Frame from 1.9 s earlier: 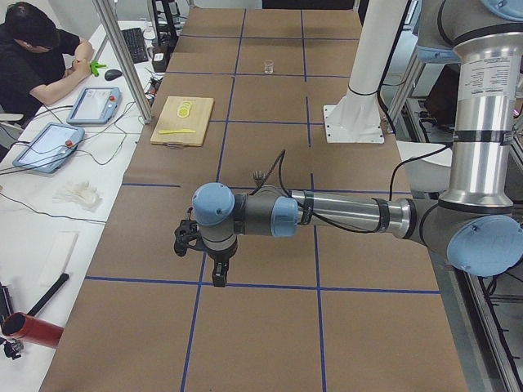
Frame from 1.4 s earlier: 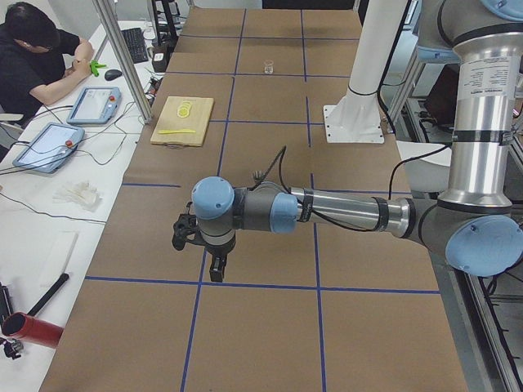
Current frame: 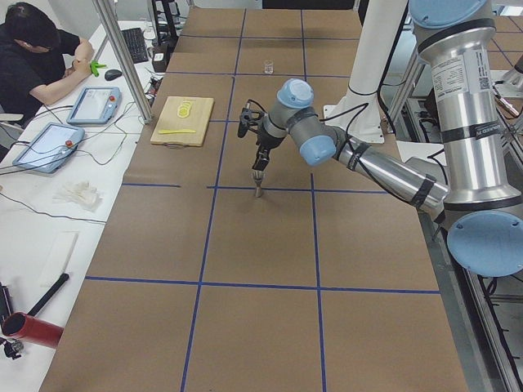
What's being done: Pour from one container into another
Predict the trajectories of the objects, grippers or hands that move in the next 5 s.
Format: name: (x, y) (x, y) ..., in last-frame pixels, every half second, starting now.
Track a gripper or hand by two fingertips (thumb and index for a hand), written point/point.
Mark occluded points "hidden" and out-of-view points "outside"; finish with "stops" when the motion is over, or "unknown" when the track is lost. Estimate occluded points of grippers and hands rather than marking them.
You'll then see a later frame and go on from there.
robot's left gripper: (254, 168)/(258, 147) (267, 168)/(268, 147) (283, 175)/(280, 157) (293, 176)/(286, 160) (288, 181)/(279, 165) (279, 189)/(271, 173) (276, 193)/(270, 176) (272, 191)/(266, 175) (262, 185)/(258, 169) (259, 188)/(256, 172) (256, 190)/(253, 175)
robot's right gripper: (256, 3)/outside (254, 4)/outside (253, 7)/(255, 2) (254, 5)/outside (258, 8)/(260, 3) (266, 16)/(269, 11) (270, 21)/(273, 16) (274, 24)/(276, 18) (278, 26)/(279, 20) (279, 32)/(279, 25) (279, 33)/(280, 26)

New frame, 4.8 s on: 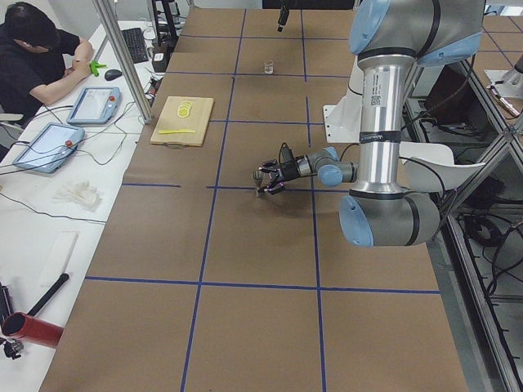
steel jigger: (258, 184) (255, 171) (252, 158) (251, 149) (250, 141) (249, 133) (253, 128) (256, 124) stops
robot's left gripper: (257, 191)/(254, 175) (251, 187)/(250, 180) (246, 169)/(246, 165) (245, 148)/(245, 144) (244, 141)/(244, 138) (243, 137)/(244, 134) (247, 135)/(248, 131) (252, 128)/(254, 125) stops
robot's right gripper: (279, 33)/(279, 26) (280, 34)/(280, 27) (280, 36)/(280, 29) (279, 43)/(278, 35) (278, 55)/(277, 46) (276, 59)/(274, 51) (273, 64)/(271, 56) (271, 71)/(270, 62) (270, 73)/(268, 64) stops

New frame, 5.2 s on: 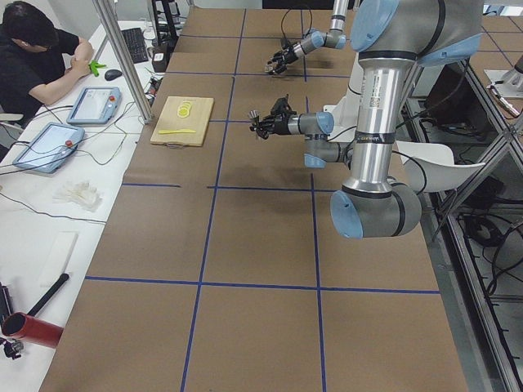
steel jigger: (255, 124) (255, 125) (256, 125) (258, 121) (262, 113) (266, 105) (267, 102) (267, 100) stops
small clear glass cup: (269, 67) (268, 66) (266, 65) (264, 64) (261, 64) (258, 64) (256, 64) stops
human hand on the left: (78, 60)/(85, 60) (78, 60)/(85, 60) (78, 60)/(85, 60) (78, 60)/(85, 60) (78, 60)/(85, 60) (78, 60)/(85, 60) (78, 60)/(85, 60) (78, 60)/(85, 60) (78, 60)/(85, 60) (78, 60)/(85, 60) (61, 53)/(68, 52)
robot's left gripper: (251, 129)/(253, 126) (251, 129)/(252, 126) (250, 130)/(252, 127) (252, 127)/(254, 124) (255, 115)/(257, 112) (262, 109)/(264, 107) (263, 104)/(266, 102) (263, 103)/(266, 101) stops
robot's right gripper: (269, 75)/(268, 66) (268, 75)/(267, 67) (264, 72)/(264, 67) (261, 69)/(260, 64) (258, 72)/(256, 66) (257, 72)/(253, 65) (255, 73)/(249, 66) stops

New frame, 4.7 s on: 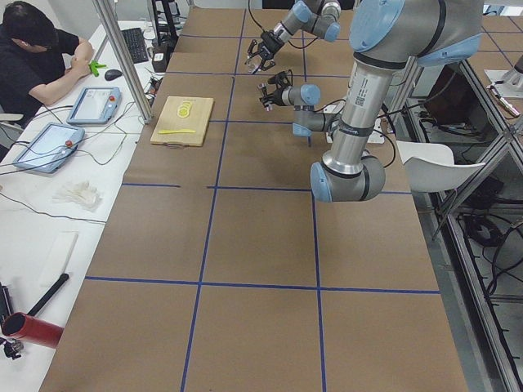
human hand on the left: (78, 60)/(85, 60) (50, 49)/(57, 47) (23, 37)/(30, 35) (11, 32)/(19, 30) (14, 32)/(24, 31) (17, 33)/(28, 32) stops
human hand on the right: (71, 63)/(70, 70) (68, 68)/(69, 74) (66, 73)/(68, 78) stops

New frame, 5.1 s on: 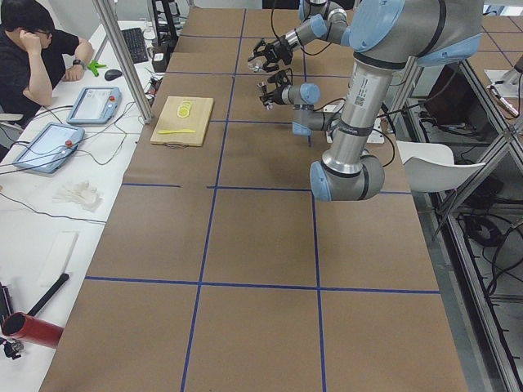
steel jigger: (265, 96) (264, 94) (259, 100) (252, 111) (245, 123) (239, 143) (235, 160) (240, 170) (244, 180) (247, 183) (249, 183)
small clear glass cup: (255, 65) (248, 58) (246, 52) (247, 45) (248, 40) (249, 42) (249, 44) (249, 47) stops
robot's left gripper: (261, 99)/(264, 97) (261, 98)/(264, 96) (257, 95)/(260, 93) (250, 102)/(252, 99) (242, 129)/(244, 125) (236, 149)/(237, 145) (228, 170)/(229, 166) (229, 185)/(229, 181) (237, 188)/(237, 184) (242, 186)/(242, 182) (243, 186)/(243, 182)
robot's right gripper: (253, 71)/(248, 62) (248, 66)/(243, 56) (240, 58)/(236, 48) (240, 50)/(237, 41) (246, 47)/(246, 41) (247, 47)/(249, 42) (247, 51)/(248, 47) (247, 55)/(247, 51) stops

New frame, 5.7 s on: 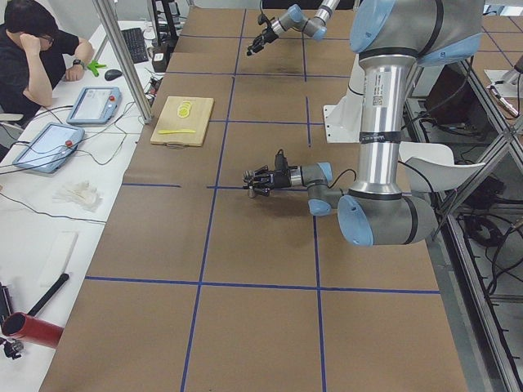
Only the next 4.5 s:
small clear glass cup: (249, 50) (251, 52) (253, 53) (253, 54) (254, 56) (256, 58) (260, 62) (262, 65) stops
robot's left gripper: (243, 187)/(244, 181) (244, 187)/(245, 179) (247, 189)/(248, 174) (252, 192)/(256, 176) (263, 196)/(268, 179) (270, 193)/(276, 176) (269, 188)/(276, 171) (266, 185)/(274, 168) stops
robot's right gripper: (247, 56)/(248, 52) (249, 57)/(249, 53) (250, 59)/(250, 55) (251, 60)/(251, 55) (251, 60)/(251, 55) (253, 63)/(254, 58) (258, 68)/(258, 63) (260, 70)/(260, 66) stops

